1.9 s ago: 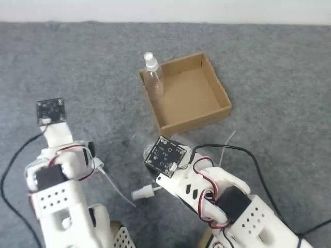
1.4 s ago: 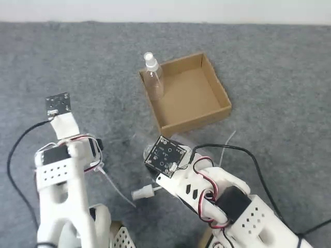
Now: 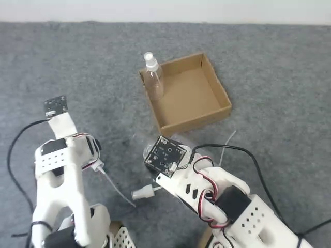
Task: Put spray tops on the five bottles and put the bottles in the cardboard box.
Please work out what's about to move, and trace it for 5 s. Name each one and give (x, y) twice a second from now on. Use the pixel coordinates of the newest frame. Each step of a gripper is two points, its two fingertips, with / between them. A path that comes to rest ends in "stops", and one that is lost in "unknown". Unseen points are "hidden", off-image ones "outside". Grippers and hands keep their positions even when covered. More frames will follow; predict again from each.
white spray top with tube: (105, 175) (105, 175) (102, 176) (92, 179) (88, 180) (85, 172) (77, 164) (69, 158) (68, 153) (73, 150) (73, 149)
clear plastic bottle: (157, 160) (157, 160) (157, 160) (157, 160) (157, 160) (157, 160) (154, 165) (149, 169) (148, 171) stops
left gripper: (78, 163)/(98, 152) (80, 163)/(101, 155) (81, 163)/(100, 157) (82, 161)/(94, 158) (82, 161)/(91, 159) (79, 153)/(87, 151) (66, 144)/(74, 141) (54, 134)/(63, 128) (46, 123)/(54, 116) (44, 118)/(55, 111) (43, 118)/(54, 111)
right gripper: (146, 165)/(161, 142) (146, 165)/(161, 142) (146, 165)/(161, 142) (146, 165)/(161, 142) (146, 165)/(161, 142) (146, 165)/(161, 142) (142, 172)/(157, 145) (139, 178)/(151, 150) (139, 179)/(149, 152) stops

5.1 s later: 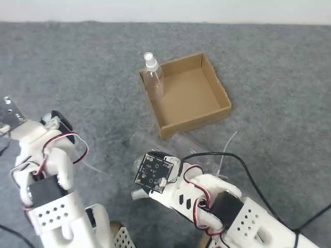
white spray top with tube: (73, 149) (73, 149) (68, 133) (84, 127) (95, 127) (97, 134) (107, 139) (115, 140) (123, 141) (130, 142) (134, 142)
clear plastic bottle: (148, 172) (147, 173) (147, 173) (147, 172) (148, 170) (148, 169) (149, 169) (149, 167) (150, 166) stops
clear plastic bottle: (154, 149) (154, 149) (155, 148) (155, 147) (156, 146) (156, 146) (156, 146) (156, 146) (157, 145) stops
left gripper: (42, 118)/(54, 111) (42, 118)/(54, 111) (39, 107)/(52, 98) (57, 95)/(72, 89) (67, 97)/(82, 93) (67, 113)/(83, 109) (79, 117)/(96, 117) (93, 118)/(109, 118) (105, 119)/(121, 121) (117, 121)/(133, 124) (124, 122)/(139, 126)
right gripper: (138, 180)/(148, 152) (138, 181)/(147, 154) (138, 181)/(146, 154) (138, 180)/(146, 153) (138, 179)/(147, 151) (138, 178)/(147, 151) (139, 177)/(147, 150) (139, 175)/(148, 149) (139, 174)/(149, 148) (140, 172)/(150, 147) (140, 171)/(151, 146)

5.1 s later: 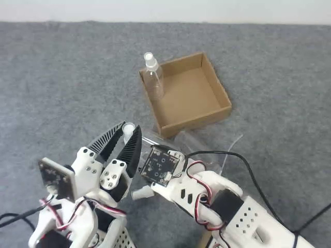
white spray top with tube: (134, 142) (140, 145) (141, 146) (142, 147) (142, 147) (143, 150) (144, 152) (145, 153) (146, 152) (147, 150) (149, 148)
clear plastic bottle: (152, 164) (153, 162) (153, 162) (153, 161) (153, 161) (153, 160) (153, 160) (153, 160) (154, 158) (154, 156) (155, 153)
clear plastic bottle: (197, 150) (200, 149) (201, 148) (202, 148) (202, 148) (203, 148) (203, 148) (203, 148) (204, 147) (205, 146) (206, 146)
left gripper: (124, 121)/(139, 125) (132, 125)/(145, 129) (133, 126)/(146, 130) (134, 126)/(147, 131) (134, 127)/(147, 131) (136, 128)/(152, 133) (133, 127)/(154, 133) (126, 125)/(153, 132) (121, 123)/(149, 129) (116, 122)/(144, 126) (103, 120)/(131, 121)
right gripper: (140, 171)/(151, 146) (141, 168)/(152, 144) (141, 168)/(152, 144) (142, 168)/(152, 143) (142, 168)/(152, 143) (142, 166)/(153, 141) (142, 166)/(153, 140) (142, 165)/(153, 140) (142, 163)/(154, 139) (143, 160)/(156, 138) (143, 158)/(157, 137)

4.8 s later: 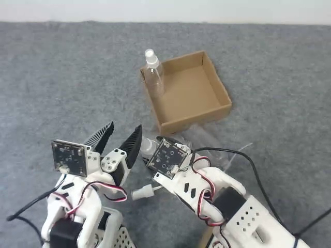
white spray top with tube: (148, 149) (150, 147) (153, 146) (161, 140) (169, 130) (177, 121) (165, 99) (161, 87) (159, 90) (160, 84) (159, 84)
clear plastic bottle: (155, 154) (155, 152) (157, 149) (163, 139) (167, 127) (172, 115) (168, 104) (164, 96) (163, 99) (164, 94) (163, 93)
clear bottle with spray top: (154, 75) (154, 75) (154, 75) (154, 75) (154, 75) (154, 75) (154, 75) (154, 75) (154, 75) (152, 70) (152, 69)
left gripper: (113, 121)/(141, 125) (87, 119)/(117, 116) (65, 116)/(94, 109) (65, 117)/(92, 108) (68, 117)/(93, 109) (70, 118)/(95, 110) (68, 119)/(93, 111) stops
right gripper: (143, 159)/(157, 137) (143, 156)/(158, 135) (144, 153)/(159, 133) (149, 146)/(166, 125) (154, 135)/(175, 114) (159, 123)/(183, 103) (151, 103)/(172, 85) (149, 90)/(169, 75) (147, 89)/(168, 78) (149, 84)/(170, 75) (148, 83)/(169, 75)

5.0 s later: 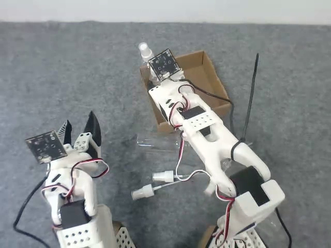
white spray top with tube: (159, 84) (162, 81) (165, 79) (166, 77) (166, 75) stops
right gripper: (148, 83)/(169, 75) (151, 88)/(175, 77) (154, 93)/(181, 79) (161, 100)/(188, 85) (169, 108)/(195, 93) (178, 117)/(203, 101) (191, 131)/(214, 116) (204, 151)/(223, 135) (210, 175)/(229, 158) (220, 190)/(237, 173) (223, 198)/(240, 181)

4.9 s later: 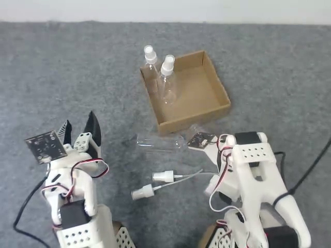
right gripper: (223, 198)/(239, 181) (224, 199)/(242, 183) (224, 187)/(243, 173) (224, 175)/(244, 164) (226, 170)/(246, 160) (229, 176)/(249, 166) (232, 182)/(252, 173) (234, 185)/(253, 177) (235, 188)/(255, 180) (231, 181)/(252, 172) (227, 170)/(248, 160)

